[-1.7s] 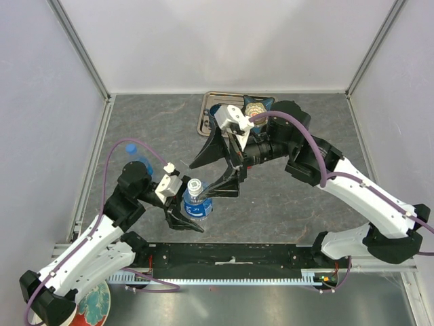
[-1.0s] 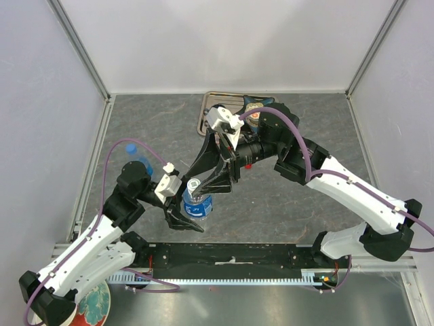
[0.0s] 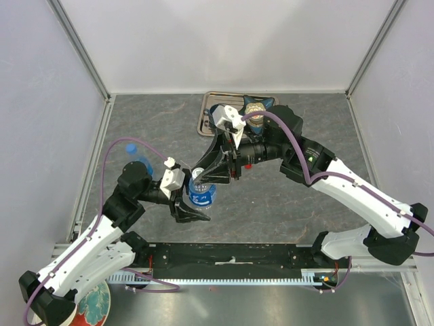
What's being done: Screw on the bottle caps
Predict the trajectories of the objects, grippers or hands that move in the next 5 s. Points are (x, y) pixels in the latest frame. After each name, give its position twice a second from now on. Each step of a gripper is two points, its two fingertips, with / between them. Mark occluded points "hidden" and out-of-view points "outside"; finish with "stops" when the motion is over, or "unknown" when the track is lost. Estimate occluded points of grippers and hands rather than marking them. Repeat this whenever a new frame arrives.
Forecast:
clear bottle with blue label and white cap: (201, 193) (197, 172) (196, 163) (201, 160) (203, 171) (202, 195) (201, 198) (202, 197) (204, 189) (201, 167) (198, 159)
robot's left gripper: (213, 199)/(210, 218) (206, 177)/(212, 192) (197, 170)/(207, 182) (198, 167)/(207, 180) (208, 176)/(212, 192) (211, 201)/(205, 221) (211, 204)/(203, 223) (211, 204)/(203, 223) (212, 193)/(209, 212) (201, 171)/(208, 185) (197, 166)/(206, 178)
robot's right gripper: (194, 180)/(192, 172) (189, 150)/(194, 144) (193, 135)/(201, 133) (201, 132)/(222, 130) (203, 147)/(226, 126) (208, 186)/(208, 158) (203, 191)/(198, 169) (200, 187)/(198, 176) (201, 171)/(202, 161) (198, 142)/(206, 138) (195, 134)/(205, 131)

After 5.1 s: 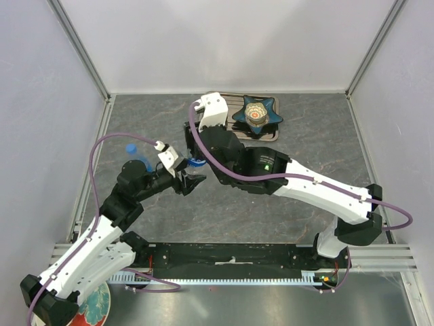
clear bottle with blue label and white cap: (197, 158) (202, 171) (201, 199) (201, 200) (202, 189) (205, 174) (207, 160) (210, 169) (212, 179) (209, 185) (205, 191)
robot's left gripper: (196, 163)/(206, 176) (208, 177)/(211, 194) (210, 208)/(202, 226) (210, 209)/(202, 227) (210, 208)/(202, 227) (211, 189)/(211, 207) (199, 172)/(207, 185) (196, 170)/(205, 182) (205, 181)/(207, 200) (205, 186)/(202, 206) (202, 191)/(197, 213)
robot's right gripper: (188, 134)/(207, 129) (208, 151)/(225, 126) (205, 189)/(200, 167) (201, 191)/(195, 174) (198, 186)/(195, 178) (200, 165)/(201, 158) (212, 135)/(218, 132) (218, 135)/(224, 133) (218, 148)/(234, 125) (227, 187)/(225, 154) (219, 189)/(211, 162)

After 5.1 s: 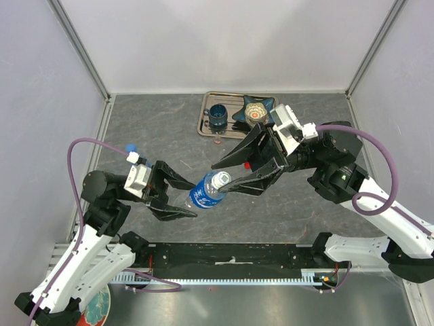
clear bottle with blue label and white cap: (204, 193) (205, 190) (201, 183) (194, 169) (189, 159) (189, 161) (189, 165) (190, 174) (190, 180) (182, 166) (175, 154)
robot's left gripper: (202, 191)/(197, 213) (202, 190)/(198, 212) (203, 184)/(200, 205) (204, 176)/(206, 194) (196, 160)/(204, 174) (190, 154)/(200, 167) (201, 171)/(205, 188) (204, 181)/(205, 199) (204, 185)/(204, 204) (181, 170)/(191, 199) (122, 149)/(150, 170)
robot's right gripper: (219, 186)/(212, 165) (214, 183)/(209, 168) (208, 171)/(205, 159) (186, 155)/(188, 146) (181, 144)/(187, 136) (189, 158)/(206, 137) (185, 167)/(199, 141) (180, 172)/(187, 153) (179, 168)/(183, 158) (182, 144)/(187, 135) (166, 138)/(171, 132)

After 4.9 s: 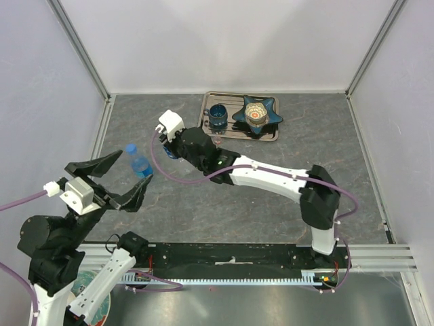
clear bottle with blue label and white cap: (176, 155) (173, 154) (171, 156) (168, 158) (165, 160) (166, 157) (169, 156) (175, 155) (178, 157) (198, 172) (201, 178)
robot's left gripper: (125, 150)/(153, 172) (117, 150)/(146, 166) (118, 151)/(146, 166) (119, 151)/(147, 166) (119, 151)/(147, 166) (120, 151)/(147, 166) (123, 151)/(150, 167) (124, 152)/(150, 168) (124, 152)/(150, 168) (127, 152)/(153, 169) (178, 160)/(191, 183)
robot's right gripper: (165, 138)/(171, 132) (166, 133)/(173, 129) (164, 140)/(172, 136) (154, 149)/(169, 139) (154, 150)/(171, 137) (156, 147)/(172, 135) (152, 145)/(169, 131) (155, 140)/(171, 128) (156, 137)/(169, 129) (160, 136)/(171, 130) (218, 139)/(233, 136)

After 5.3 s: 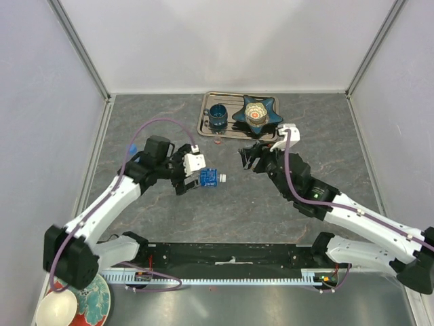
clear bottle with blue label and white cap: (198, 178) (198, 178) (199, 179) (202, 183) (205, 186) (207, 192) (206, 199) (207, 200) (204, 199) (200, 198) (189, 193)
robot's left gripper: (193, 164)/(198, 187) (193, 153)/(194, 174) (193, 168)/(190, 187) (194, 171)/(192, 191) (193, 185)/(190, 205) (195, 195)/(193, 208) (193, 198)/(193, 209) (194, 198)/(197, 206) (194, 202)/(197, 210) (203, 191)/(211, 212) (174, 131)/(193, 157)
robot's right gripper: (241, 148)/(257, 147) (247, 159)/(262, 161) (243, 163)/(259, 165) (239, 167)/(254, 168) (235, 177)/(249, 181) (229, 188)/(238, 197) (225, 186)/(234, 196) (225, 186)/(233, 196) (226, 187)/(230, 193) (225, 189)/(230, 193) (202, 171)/(209, 172)

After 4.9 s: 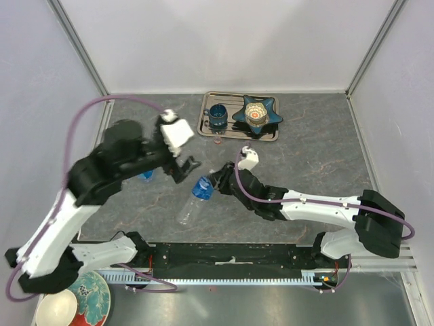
clear bottle with blue label and white cap: (197, 198) (158, 173) hidden hidden (175, 158) hidden hidden hidden hidden hidden hidden
robot's left gripper: (185, 136)/(201, 163) (129, 123)/(158, 146) (124, 126)/(153, 148) (126, 130)/(155, 151) (130, 131)/(158, 153) (129, 131)/(157, 153) (130, 131)/(157, 153) (130, 132)/(157, 154) (130, 132)/(157, 154) (131, 135)/(158, 156) (132, 136)/(159, 157)
robot's right gripper: (210, 176)/(216, 177) (155, 145)/(162, 140) (161, 144)/(167, 139) (174, 139)/(180, 136) (174, 141)/(181, 138) (169, 145)/(177, 141) (166, 151)/(177, 144) (164, 153)/(179, 144) (165, 151)/(181, 141) (168, 147)/(179, 139) (166, 147)/(180, 138)

